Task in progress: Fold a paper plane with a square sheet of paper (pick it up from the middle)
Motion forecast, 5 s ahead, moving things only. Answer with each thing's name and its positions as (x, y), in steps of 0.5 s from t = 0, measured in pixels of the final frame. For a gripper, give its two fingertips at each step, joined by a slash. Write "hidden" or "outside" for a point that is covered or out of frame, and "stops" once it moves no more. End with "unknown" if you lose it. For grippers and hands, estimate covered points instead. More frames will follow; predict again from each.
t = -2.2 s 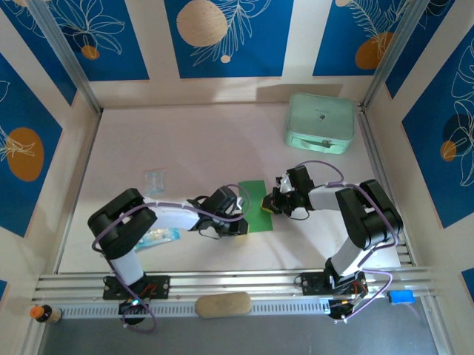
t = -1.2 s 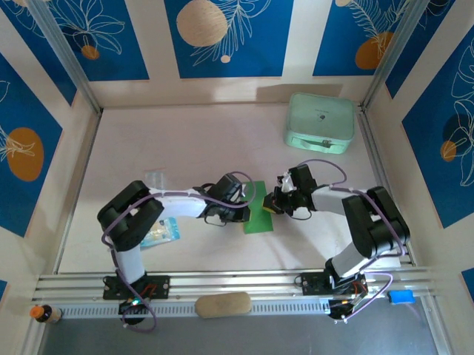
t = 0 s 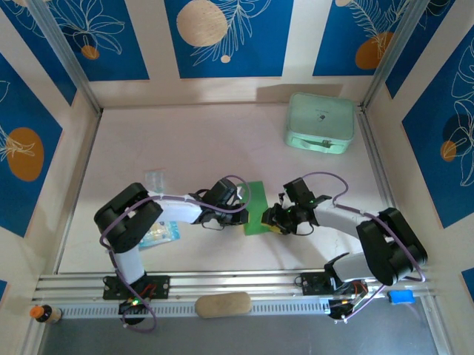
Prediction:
green paper sheet: (254, 208) (254, 208) (254, 208) (253, 208) (253, 208) (253, 208) (254, 207) (260, 201) (267, 194) (270, 194) (266, 203)
robot's left gripper: (247, 220)/(247, 220) (247, 220)/(247, 220) (247, 220)/(247, 220) (247, 220)/(247, 220) (247, 220)/(247, 220) (247, 220)/(247, 220) (247, 220)/(247, 220) (245, 220)/(248, 220) (226, 204)/(232, 203) (198, 199)/(219, 199) (171, 203)/(195, 199)
robot's right gripper: (263, 223)/(271, 228) (260, 221)/(268, 225) (259, 211)/(266, 216) (259, 210)/(266, 214) (257, 210)/(263, 214) (257, 210)/(263, 214) (258, 206)/(262, 209) (261, 206)/(261, 206) (263, 196)/(263, 196) (283, 189)/(283, 189) (261, 199)/(261, 198)

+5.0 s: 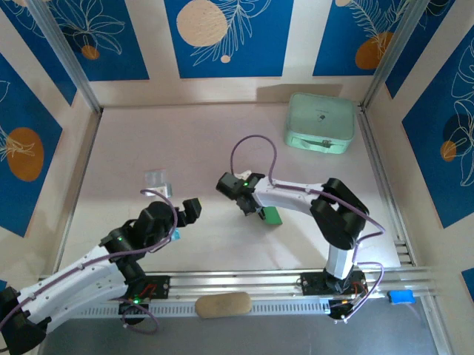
green paper sheet: (266, 203) (249, 207) stops
robot's left gripper: (170, 203)/(195, 199) (176, 208)/(200, 205) (216, 212)/(229, 212) (228, 216)/(236, 215) (229, 215)/(237, 214) (232, 217)/(239, 215) (234, 217)/(239, 215) (235, 217)/(239, 216) (236, 217)/(239, 216) (239, 214)/(242, 213) (241, 213)/(242, 212)
robot's right gripper: (260, 199)/(261, 199) (244, 199)/(253, 199) (263, 206)/(265, 207) (256, 208)/(257, 208) stops

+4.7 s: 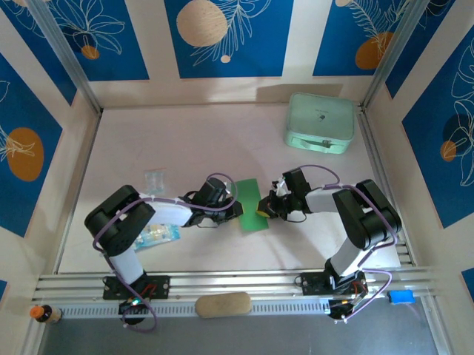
green paper sheet: (250, 206) (248, 205) (247, 206) (243, 206) (242, 206) (242, 206) (242, 206) (241, 206) (241, 205) (240, 205) (238, 209)
robot's left gripper: (240, 213)/(242, 212) (241, 212)/(241, 212) (238, 211)/(238, 211) (236, 212)/(236, 212) (235, 212)/(235, 212) (235, 212)/(235, 212) (235, 212)/(235, 212) (234, 212)/(234, 212) (234, 212)/(234, 212) (231, 213)/(234, 212) (208, 209)/(218, 204)
robot's right gripper: (257, 211)/(258, 211) (259, 212)/(261, 214) (256, 202)/(264, 205) (244, 224)/(253, 216) (236, 238)/(242, 225) (236, 235)/(241, 223) (238, 228)/(241, 221) (241, 226)/(242, 223) (241, 223)/(242, 221) (241, 224)/(241, 224) (238, 212)/(238, 212)

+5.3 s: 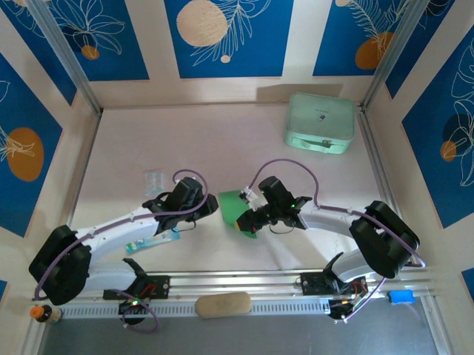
robot's left gripper: (205, 207)/(214, 204) (222, 200)/(224, 199) (231, 207)/(232, 207) (232, 208)/(232, 208) (232, 208)/(232, 208) (232, 208)/(232, 208) (232, 208)/(232, 208) (232, 208)/(232, 208) (232, 208)/(232, 208) (231, 208)/(232, 208) (227, 190)/(230, 189)
robot's right gripper: (236, 225)/(236, 225) (234, 228)/(234, 228) (234, 229)/(234, 229) (238, 227)/(238, 227) (244, 226)/(244, 226) stops

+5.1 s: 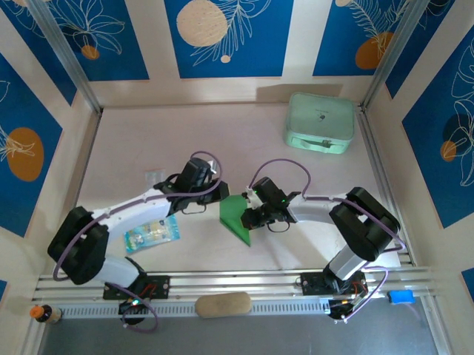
robot's left gripper: (225, 192)/(227, 191) (225, 207)/(226, 206) (230, 209)/(230, 209) (230, 211)/(230, 211) (231, 210)/(231, 210) (232, 211)/(232, 211) (236, 217)/(236, 217) (237, 220)/(237, 220) (235, 224)/(235, 224) stops

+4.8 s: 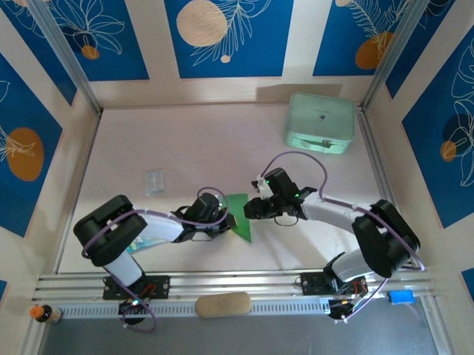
robot's right gripper: (245, 213)/(251, 213) (238, 237)/(238, 237) (237, 237)/(237, 237) (243, 242)/(243, 242) (234, 235)/(235, 235) (241, 241)/(242, 241) (250, 244)/(250, 244) (237, 230)/(237, 230) (247, 240)/(247, 240) (240, 231)/(240, 231) (244, 238)/(244, 238)

